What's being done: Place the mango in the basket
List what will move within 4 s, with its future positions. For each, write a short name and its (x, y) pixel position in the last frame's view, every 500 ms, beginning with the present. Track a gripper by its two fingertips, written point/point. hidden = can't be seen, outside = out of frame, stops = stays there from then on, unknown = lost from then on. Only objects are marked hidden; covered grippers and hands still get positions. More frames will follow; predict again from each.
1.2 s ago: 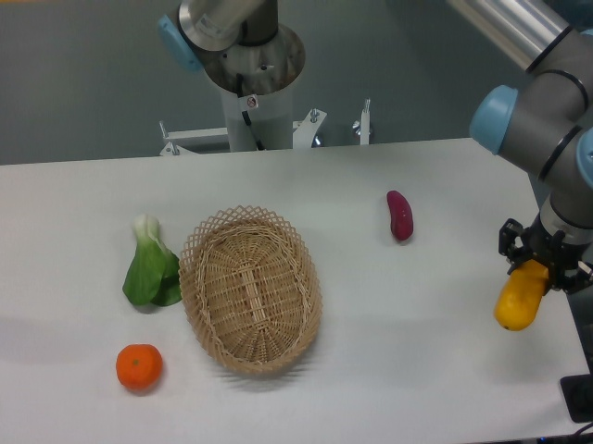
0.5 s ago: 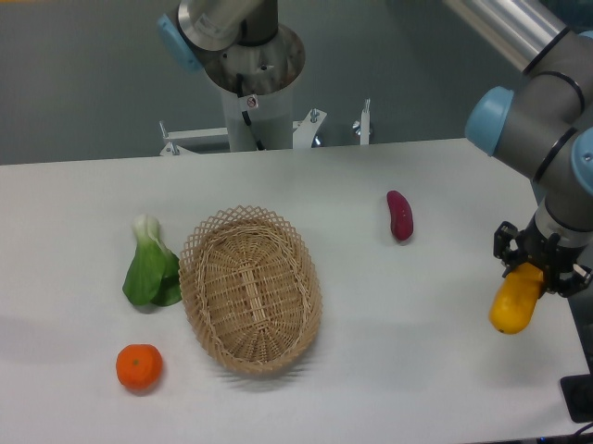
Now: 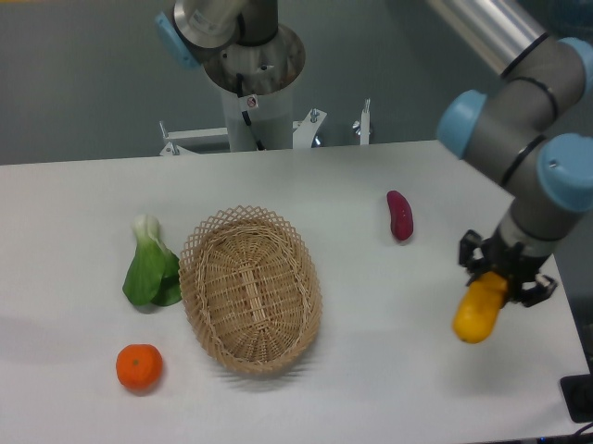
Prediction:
yellow mango: (480, 307) (374, 320) (283, 293) (263, 285) (259, 287) stops
gripper: (498, 299)/(478, 286) (395, 312)/(376, 298) (298, 289)/(284, 273) (269, 279)/(255, 258) (279, 287)/(252, 248) (363, 312)/(326, 274) (465, 323)/(415, 288) (519, 310)/(466, 276) (531, 308)/(479, 276)

